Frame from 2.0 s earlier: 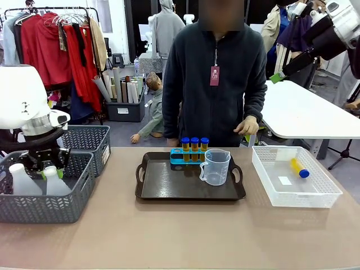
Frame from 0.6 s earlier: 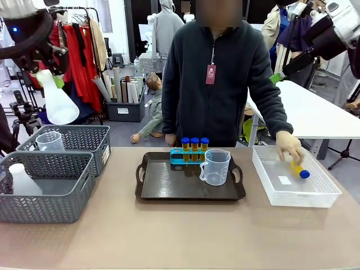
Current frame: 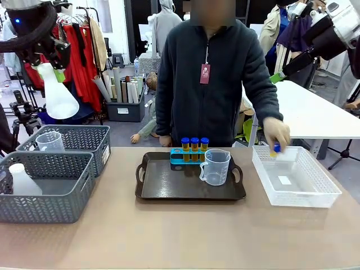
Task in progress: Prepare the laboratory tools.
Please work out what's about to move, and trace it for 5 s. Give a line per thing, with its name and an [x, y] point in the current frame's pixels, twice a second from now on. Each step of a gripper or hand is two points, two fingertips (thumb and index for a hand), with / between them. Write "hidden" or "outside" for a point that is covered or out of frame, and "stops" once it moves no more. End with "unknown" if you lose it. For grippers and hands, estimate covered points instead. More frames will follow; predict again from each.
translucent white conical flask: [58, 94] [75, 94] [115, 92] [137, 93] [153, 102] [155, 109] [157, 116] [157, 118] [152, 115] stops
yellow test tube with blue cap: [275, 149] [230, 81] [214, 18] hidden hidden [200, 20] [188, 68] [176, 129] [177, 147] [177, 150] [177, 150]
hand on the right: [272, 148]/[282, 150] [232, 97]/[241, 100] outside outside outside [197, 6]/[201, 7] [187, 56]/[188, 58] [176, 120]/[174, 124] [176, 137]/[175, 141] [220, 117]/[221, 124] [231, 126]/[233, 131]
robot's left gripper: [60, 80]/[46, 77] [65, 78]/[51, 75] [116, 76]/[105, 72] [143, 82]/[133, 78] [159, 93]/[150, 89] [160, 95]/[151, 90] [164, 112]/[156, 108] [162, 109]/[154, 105] [155, 106]/[147, 102] stops

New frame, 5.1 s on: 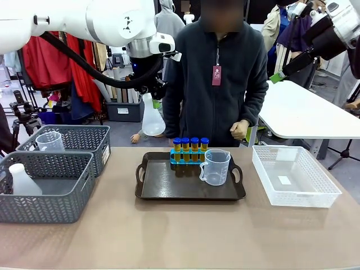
translucent white conical flask: [152, 117] [154, 120] [167, 131] [177, 144] [175, 155] [177, 162] [178, 165] [175, 168] stops
hand on the right: [231, 130]/[233, 134] [240, 139]/[242, 142] outside outside outside outside outside outside outside outside outside
robot's left gripper: [157, 107]/[148, 103] [158, 109]/[150, 106] [172, 122]/[165, 117] [183, 136]/[177, 131] [183, 147]/[177, 142] [183, 154]/[178, 149] [184, 157]/[178, 153] [181, 160]/[175, 156] [182, 160]/[174, 154] [185, 159]/[171, 150] [184, 159]/[170, 149]

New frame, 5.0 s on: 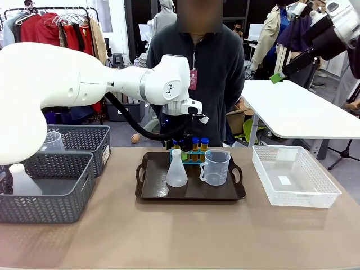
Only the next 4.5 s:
robot's left gripper: [184, 159]/[170, 149] [185, 159]/[171, 150] [186, 157]/[173, 148] [183, 131]/[172, 124] [169, 106]/[159, 98] [155, 92]/[145, 84] [151, 85]/[141, 76] stops

